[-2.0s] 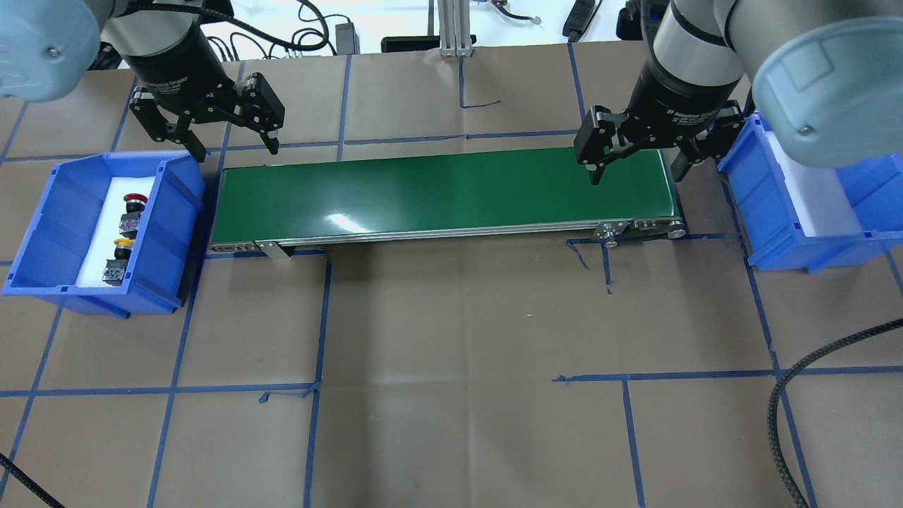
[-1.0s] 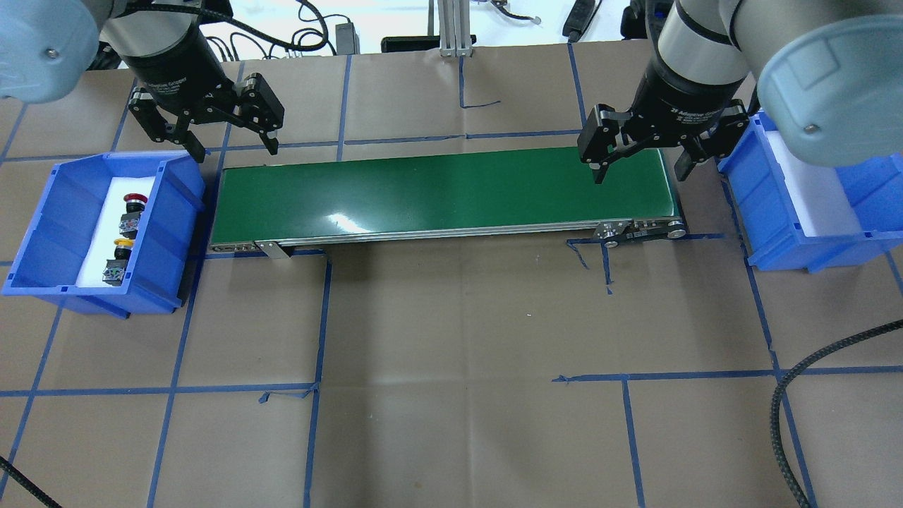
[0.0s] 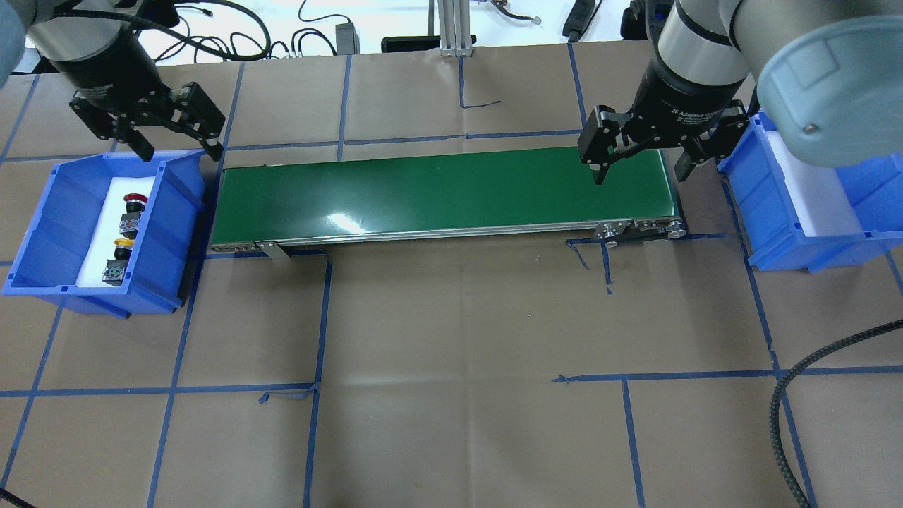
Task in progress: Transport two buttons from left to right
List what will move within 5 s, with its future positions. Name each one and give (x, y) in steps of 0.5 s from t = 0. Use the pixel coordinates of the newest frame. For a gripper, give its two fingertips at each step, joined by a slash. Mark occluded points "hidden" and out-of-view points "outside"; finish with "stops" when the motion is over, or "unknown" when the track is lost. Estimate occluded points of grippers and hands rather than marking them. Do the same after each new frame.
yellow-capped push button: (119, 261) (119, 261) (119, 261) (119, 261) (119, 261) (119, 261) (119, 261) (117, 260) (102, 254) (50, 214) (93, 181)
robot's left gripper: (153, 158)/(217, 157) (47, 190)/(103, 190) (40, 211)/(94, 212) (55, 234)/(107, 234) (78, 247)/(127, 247) (95, 256)/(141, 256) (102, 260)/(148, 260) (115, 262)/(139, 262) (97, 253)/(119, 254) (37, 215)/(61, 215) (67, 180)/(92, 180)

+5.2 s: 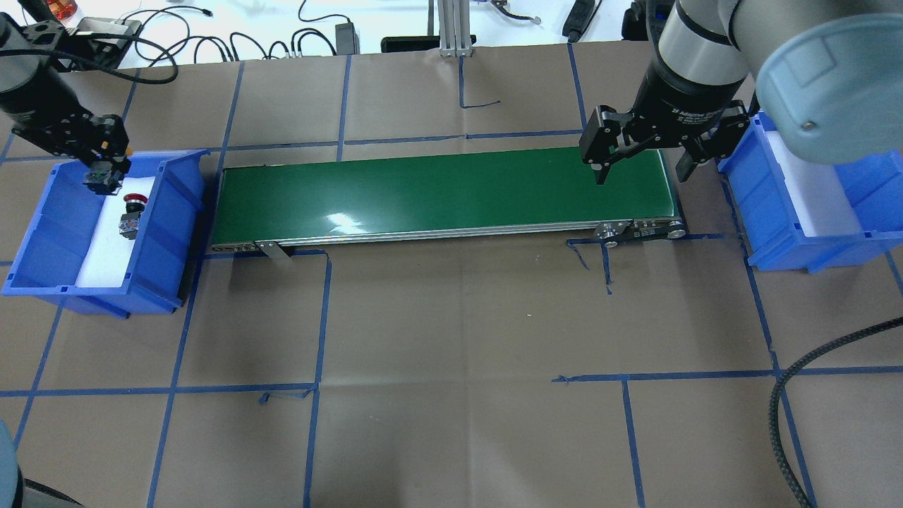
yellow-capped push button: (107, 171) (189, 165) (263, 168) (276, 182) (279, 189) (292, 193) (305, 193) (318, 191) (330, 190) (343, 190) (355, 189)
robot's left gripper: (100, 169)/(125, 169) (196, 156)/(220, 155) (256, 166)/(278, 165) (269, 181)/(290, 180) (271, 191)/(292, 189) (252, 176)/(293, 172) (217, 139)/(274, 135) (159, 113)/(220, 111) (65, 130)/(123, 129) (27, 155)/(81, 154) (56, 170)/(106, 170)

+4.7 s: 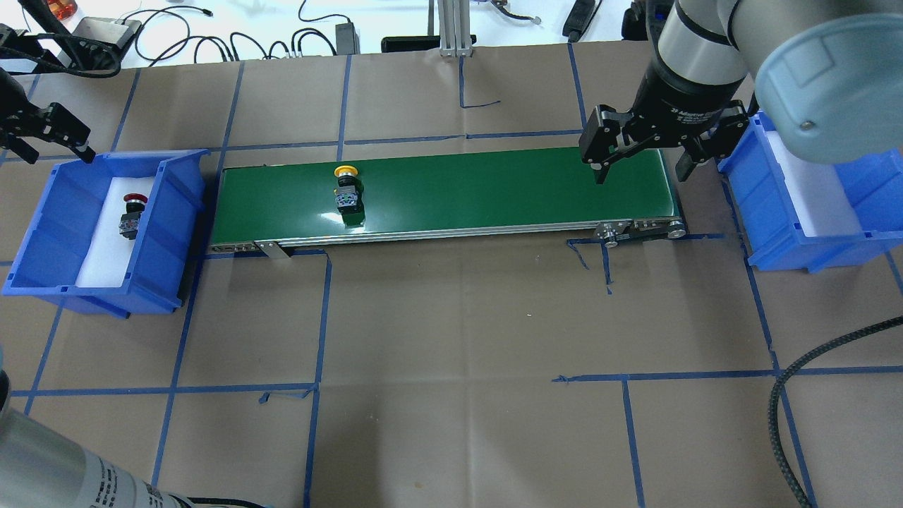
yellow-capped push button: (348, 189) (360, 189) (371, 188) (383, 187) (396, 186) (409, 186) (421, 185) (433, 183) (446, 182) (459, 182) (473, 181)
red-capped push button: (133, 216) (133, 216) (133, 216) (133, 216) (133, 216) (119, 201) (106, 187) (77, 155) (133, 127) (211, 134) (252, 155)
robot's left gripper: (36, 160)/(89, 159) (74, 185)/(124, 185) (98, 208)/(146, 208) (108, 215)/(154, 215) (114, 216)/(156, 215) (127, 216)/(147, 216) (106, 195)/(126, 196) (57, 153)/(79, 153) (107, 120)/(130, 121) (218, 125)/(241, 126) (250, 152)/(271, 155)
robot's right gripper: (601, 177)/(676, 175) (601, 177)/(676, 175) (601, 177)/(675, 175) (600, 178)/(675, 176) (598, 179)/(672, 177) (598, 179)/(671, 178) (598, 179)/(672, 177) (598, 179)/(671, 178) (597, 182)/(670, 179) (592, 178)/(662, 176) (584, 162)/(650, 160)

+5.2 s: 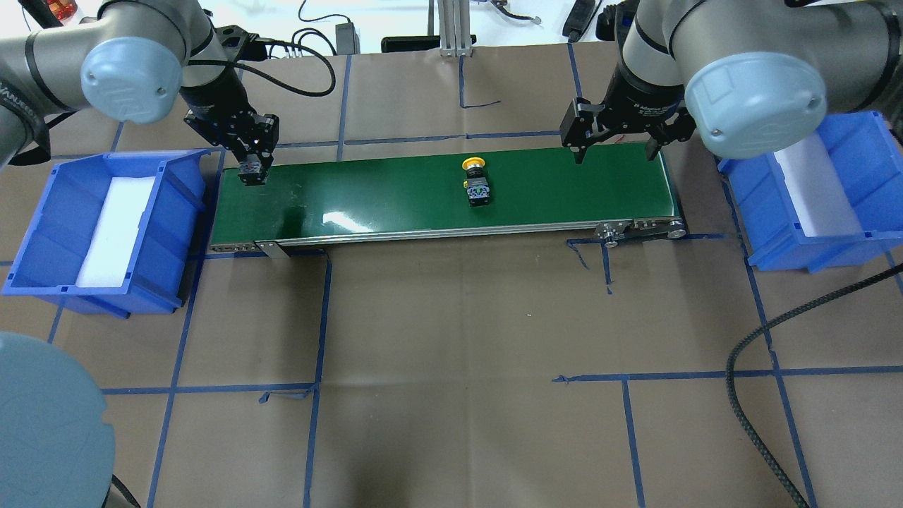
yellow-capped push button: (477, 181) (490, 180) (505, 179) (517, 178) (532, 178) (544, 177) (557, 176) (571, 175) (581, 174) (642, 135) (755, 111)
red-capped push button: (253, 162) (254, 179) (258, 193) (267, 197) (282, 196) (294, 195) (306, 195) (319, 194) (333, 193) (346, 192) (358, 191)
robot's left gripper: (246, 161)/(267, 163) (245, 183)/(265, 186) (252, 193)/(272, 195) (246, 187)/(270, 190) (205, 148)/(257, 152) (189, 135)/(251, 133) (209, 168)/(276, 164) (209, 180)/(277, 177) stops
robot's right gripper: (581, 157)/(646, 155) (576, 164)/(638, 162) (572, 157)/(632, 155) (569, 155)/(628, 152) (565, 145)/(622, 143) (562, 146)/(616, 147) (560, 164)/(612, 167) (558, 174)/(609, 177) (564, 182)/(600, 183) (607, 148)/(631, 148) (765, 97)/(793, 95)

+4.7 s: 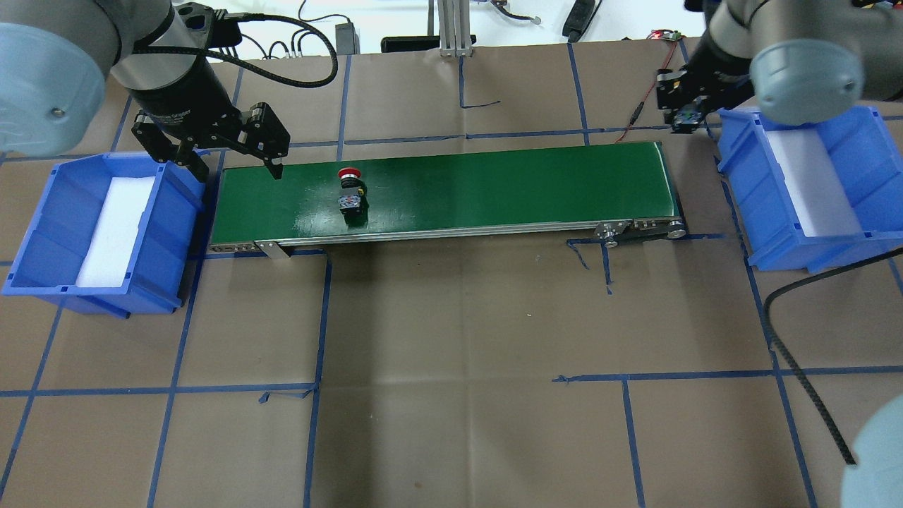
yellow-capped push button: (681, 110) (819, 111) (826, 151) (813, 191) (815, 213) stops
red-capped push button: (351, 192) (364, 191) (376, 189) (388, 189) (399, 188) (411, 188) (423, 186) (436, 185) (449, 185) (461, 184) (475, 183)
robot's right gripper: (669, 118)/(695, 118) (821, 113)/(848, 111) (822, 165)/(846, 163) (802, 200)/(825, 198) (807, 223)/(829, 222) (802, 220)/(835, 219) (809, 199)/(863, 197) (823, 143)/(886, 138) (719, 106)/(783, 103) (596, 112)/(659, 113) (572, 127)/(633, 129)

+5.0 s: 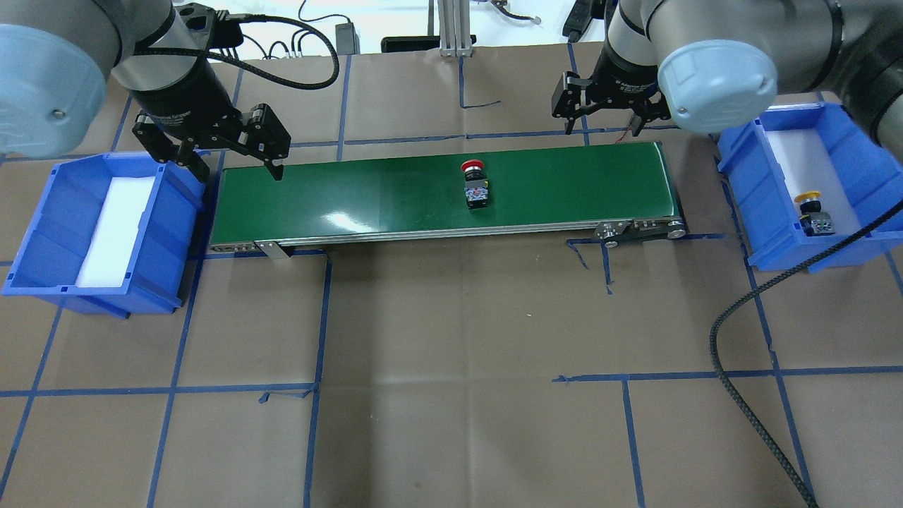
red-capped push button: (476, 183) (488, 182) (501, 182) (515, 181) (528, 180) (541, 179) (554, 178) (568, 177) (578, 174) (633, 123) (775, 87)
robot's right gripper: (571, 127)/(633, 130) (563, 136)/(621, 138) (554, 141)/(608, 144) (543, 143)/(594, 148) (543, 148)/(594, 153) (543, 161)/(594, 166) (543, 173)/(594, 178) (545, 185)/(592, 189) (566, 184)/(588, 185) (616, 136)/(640, 134) (773, 84)/(801, 79)

